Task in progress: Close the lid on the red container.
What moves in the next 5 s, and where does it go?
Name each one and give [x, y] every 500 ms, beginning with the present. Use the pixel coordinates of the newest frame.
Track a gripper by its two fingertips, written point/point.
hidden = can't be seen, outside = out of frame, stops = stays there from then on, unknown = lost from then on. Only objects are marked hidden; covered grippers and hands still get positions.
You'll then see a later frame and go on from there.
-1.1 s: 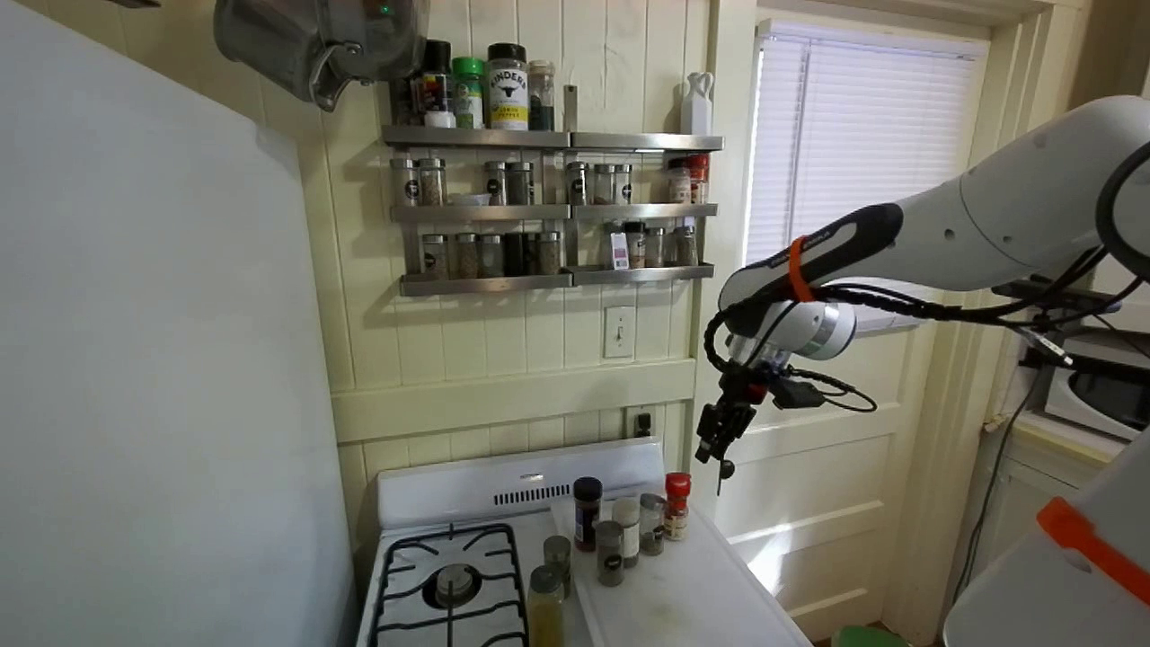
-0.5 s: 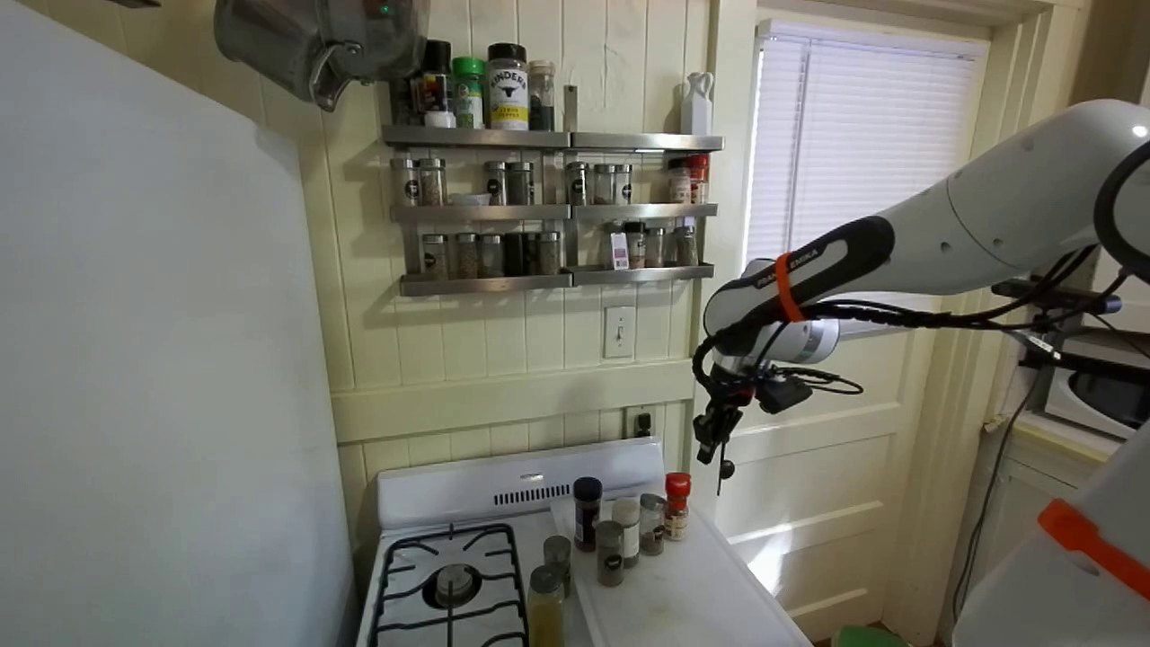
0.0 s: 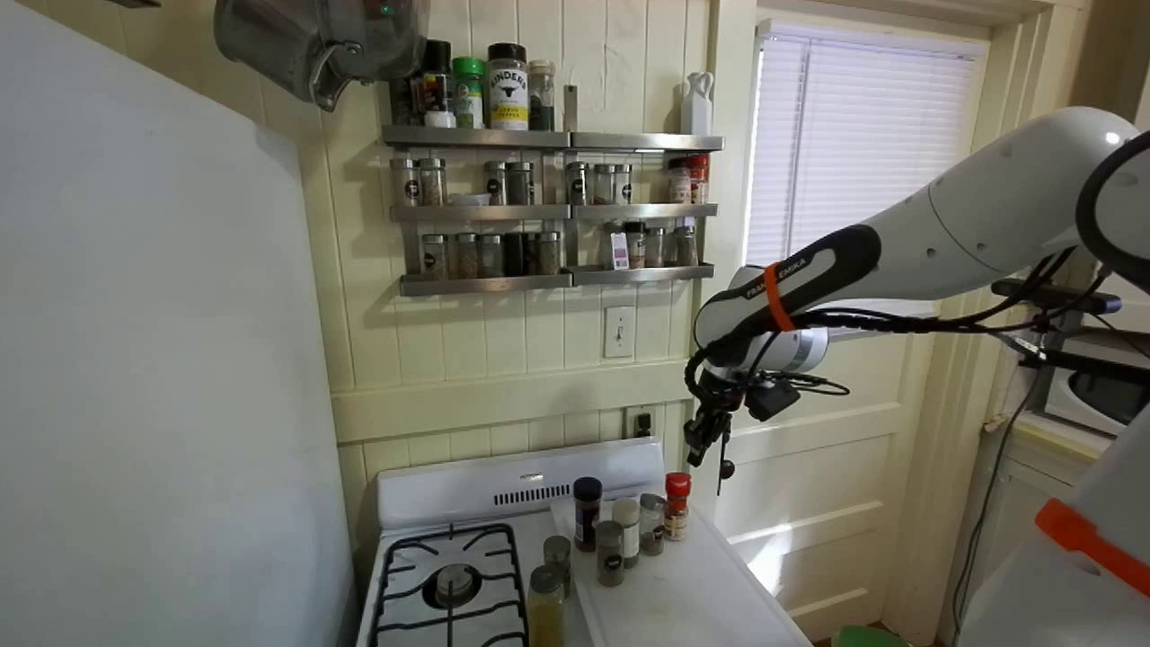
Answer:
gripper: [695, 465]/[694, 465] [689, 472]/[689, 472] [685, 479]/[685, 479] [684, 481]/[684, 481] [680, 479]/[679, 479] [674, 478]/[674, 478] [674, 478]/[674, 478] [670, 479]/[670, 479] [667, 480]/[667, 480] [667, 478]/[666, 478] [660, 469]/[660, 469]

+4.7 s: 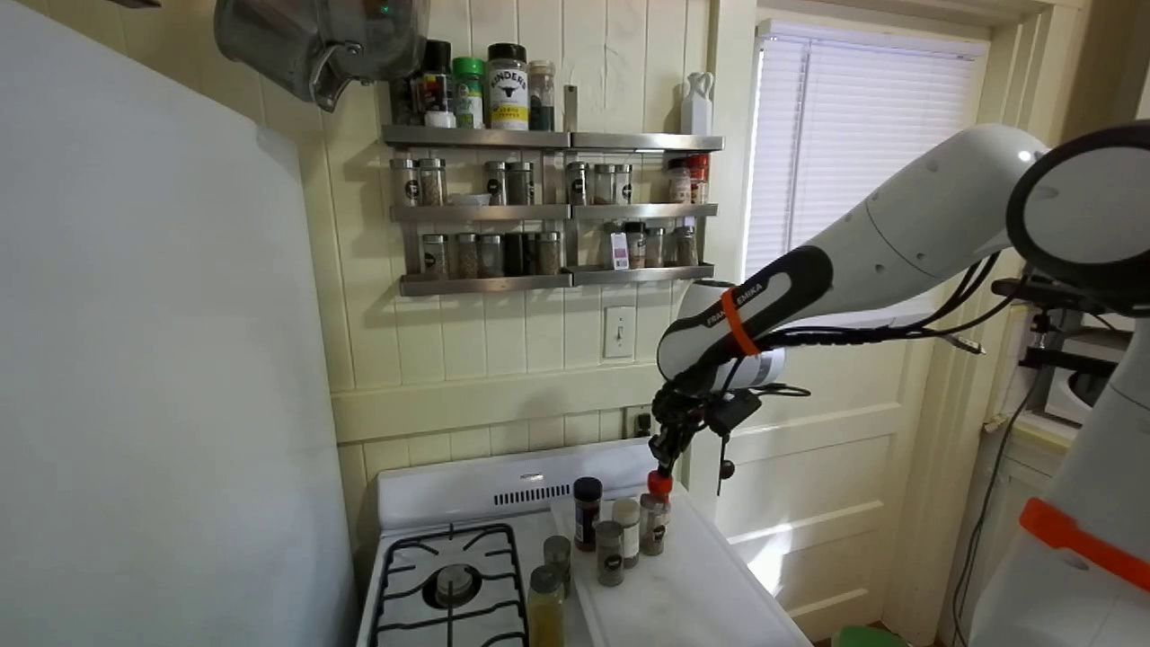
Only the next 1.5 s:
gripper: [665, 476]/[665, 476] [659, 464]/[657, 466] [669, 443]/[651, 457] [679, 431]/[652, 451]

